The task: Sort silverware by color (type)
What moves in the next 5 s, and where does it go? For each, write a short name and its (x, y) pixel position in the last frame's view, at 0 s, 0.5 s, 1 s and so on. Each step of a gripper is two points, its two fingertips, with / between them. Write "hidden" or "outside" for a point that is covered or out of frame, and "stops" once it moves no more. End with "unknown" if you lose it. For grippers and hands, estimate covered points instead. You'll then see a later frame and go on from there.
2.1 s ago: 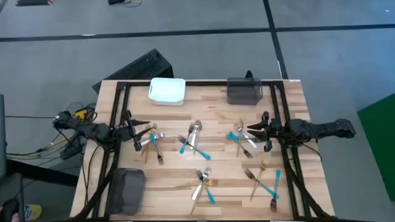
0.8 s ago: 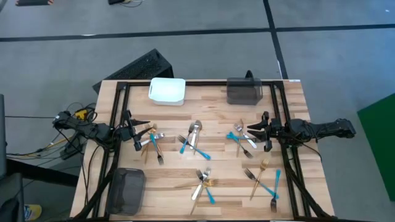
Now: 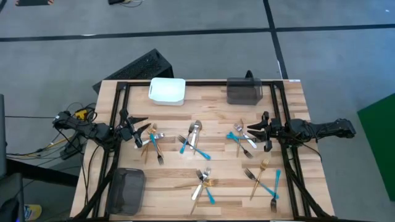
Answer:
gold fork: (239, 138) (239, 138) (239, 138) (239, 138) (239, 138) (239, 138) (242, 137) (244, 131) hidden hidden (241, 90)
white-handled fork: (246, 136) (246, 136) (246, 136) (246, 136) (246, 136) (246, 136) (248, 137) (249, 133) (251, 137) (253, 148) (253, 150)
blue-handled fork: (246, 138) (246, 138) (246, 138) (246, 138) (246, 138) (246, 138) (246, 138) (241, 140) (234, 145) (227, 151) (225, 152)
robot's left gripper: (149, 119)/(151, 123) (148, 117)/(150, 121) (147, 116)/(150, 120) (151, 125)/(152, 131) (146, 114)/(149, 118) (143, 110)/(146, 114) stops
robot's right gripper: (247, 132)/(247, 127) (249, 129)/(249, 125) (249, 127)/(249, 123) (251, 111)/(253, 109) (246, 118)/(248, 116) (240, 120)/(244, 118) (240, 124)/(246, 121) (242, 115)/(243, 115) (230, 98)/(231, 98) (228, 86)/(228, 86) (226, 78)/(226, 78)

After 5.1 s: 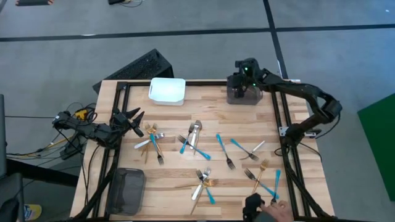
white-handled fork: (253, 150) (253, 150) (253, 150) (253, 150) (253, 150) (253, 150) hidden hidden hidden hidden (241, 137)
blue-handled fork: (244, 150) (244, 150) (244, 150) (244, 150) (244, 150) (244, 150) (244, 150) (244, 150) hidden hidden (238, 141)
robot's left gripper: (140, 109)/(144, 112) (140, 108)/(144, 111) (142, 110)/(145, 113) (146, 114)/(148, 117) (153, 123)/(155, 127) (156, 127)/(158, 131) (157, 126)/(158, 130) (156, 125)/(158, 128) (159, 125)/(160, 128) stops
robot's right gripper: (228, 80)/(228, 80) (230, 82)/(230, 80) (226, 86)/(228, 82) (212, 117)/(212, 112) (232, 140)/(233, 135) (256, 149)/(255, 144) (255, 154)/(254, 149) (250, 148)/(250, 147) (228, 136)/(228, 136) (234, 131)/(237, 127) (234, 134)/(239, 130)

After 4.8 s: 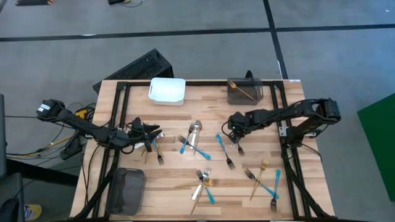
white-handled fork: (241, 137) hidden hidden hidden hidden (197, 128) (192, 131) (175, 122) hidden hidden hidden
robot's left gripper: (160, 127)/(162, 130) (160, 126)/(162, 129) (159, 125)/(161, 129) (159, 125)/(161, 129) (159, 125)/(161, 129) (168, 131)/(170, 136) (187, 131)/(189, 139) (184, 129)/(184, 130) (163, 94)/(164, 95) (166, 82)/(167, 85) (167, 84)/(170, 90)
robot's right gripper: (236, 133)/(241, 129) (232, 134)/(237, 130) (233, 137)/(232, 131) (230, 141)/(228, 137) (224, 135)/(224, 135) (191, 127)/(191, 126) (186, 133)/(186, 133) (187, 133)/(188, 129) (196, 130)/(199, 124) (201, 132)/(204, 127) (205, 132)/(207, 129)

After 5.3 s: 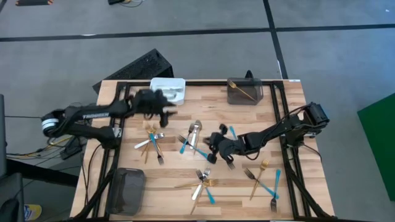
robot's left gripper: (176, 107)/(178, 113) (181, 131)/(181, 138) (182, 136)/(183, 143) (181, 135)/(182, 142) (176, 133)/(178, 139) (169, 121)/(173, 127) (166, 95)/(170, 100) (173, 83)/(176, 88) (174, 105)/(176, 110) (176, 111)/(179, 116) (177, 110)/(179, 115)
robot's right gripper: (202, 143)/(203, 140) (203, 151)/(204, 149) (217, 158)/(218, 154) (207, 147)/(210, 142) (205, 143)/(207, 140) (210, 132)/(212, 129) (209, 108)/(212, 105) (198, 104)/(201, 101) (213, 128)/(215, 125) (222, 140)/(225, 137) (214, 146)/(216, 142)

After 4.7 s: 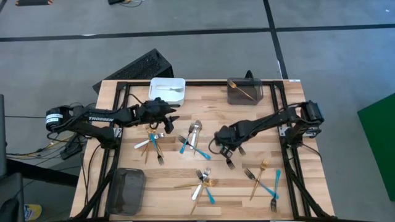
robot's right gripper: (232, 145)/(234, 142) (194, 136)/(196, 133) (193, 133)/(195, 131) (203, 128)/(206, 125) (230, 135)/(233, 132) (258, 158)/(262, 156) (260, 173)/(265, 171) (260, 174)/(265, 174) (259, 171)/(263, 170) (257, 171)/(262, 171) (254, 169)/(258, 169)

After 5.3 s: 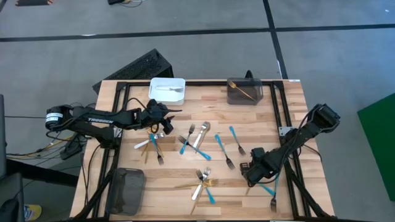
gold fork: (254, 175) (254, 175) (254, 175) hidden (238, 126) (239, 97) hidden hidden (241, 92) stops
robot's left gripper: (171, 111)/(174, 116) (170, 110)/(174, 115) (169, 108)/(173, 113) (169, 108)/(173, 113) (169, 108)/(172, 113) (168, 109)/(172, 114) (164, 115)/(168, 120) (164, 118)/(168, 123) (159, 119)/(164, 123) (157, 128)/(160, 133) (166, 129)/(168, 135)
robot's right gripper: (254, 170)/(259, 170) (258, 167)/(262, 166) (254, 169)/(262, 168) (253, 162)/(254, 161) (239, 134)/(240, 134) (234, 88)/(235, 87) (236, 86)/(237, 84) (234, 87)/(238, 84) (214, 107)/(218, 102) (205, 127)/(207, 121) (205, 126)/(207, 120)

